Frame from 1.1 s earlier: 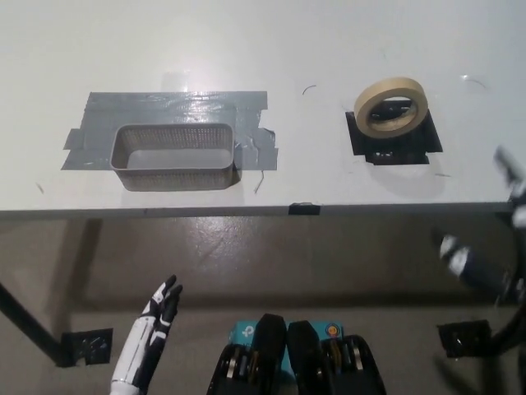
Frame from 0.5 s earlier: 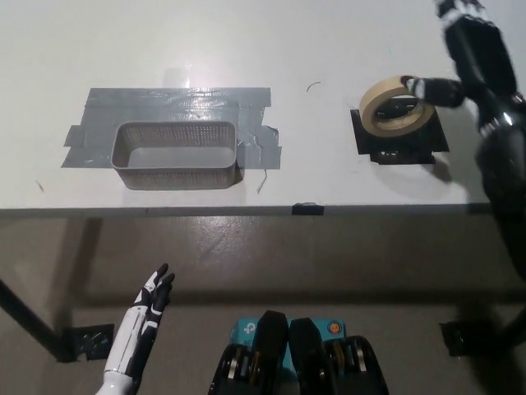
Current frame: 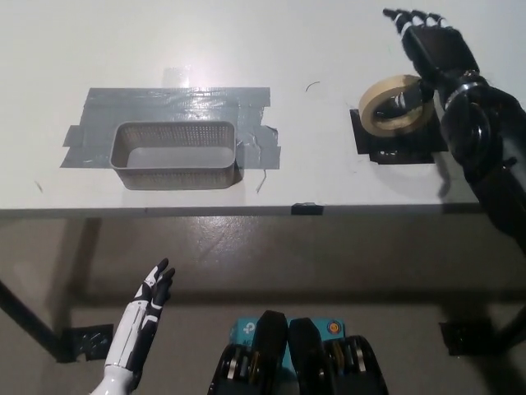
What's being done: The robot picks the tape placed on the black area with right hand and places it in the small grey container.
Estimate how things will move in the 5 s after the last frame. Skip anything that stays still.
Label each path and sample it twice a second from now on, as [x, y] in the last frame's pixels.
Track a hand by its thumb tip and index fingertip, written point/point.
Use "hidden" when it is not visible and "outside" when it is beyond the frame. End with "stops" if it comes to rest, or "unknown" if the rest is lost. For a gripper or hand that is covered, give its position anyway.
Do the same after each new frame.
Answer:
beige masking tape roll: [397, 106] [396, 106] [391, 105] [384, 103] [239, 56] [136, 64] [163, 106] [183, 151] [191, 138] stops
left robot hand: [173, 269]/[167, 259] [174, 267]/[168, 257] [177, 272]/[169, 255] [180, 280]/[170, 253] [193, 277]/[181, 249] [213, 281]/[196, 249] [226, 282]/[208, 247] [227, 276]/[210, 243] [228, 281]/[210, 244] [222, 278]/[210, 249] [214, 267]/[209, 256]
right robot hand: [376, 114]/[385, 12] [378, 113]/[385, 50] [373, 109]/[381, 63] [361, 103]/[365, 60] [233, 51]/[220, 10] [131, 52]/[104, 17] [158, 93]/[135, 64] [194, 155]/[167, 101] [221, 106]/[206, 42] [278, 73]/[272, 0] [340, 244]/[345, 160]

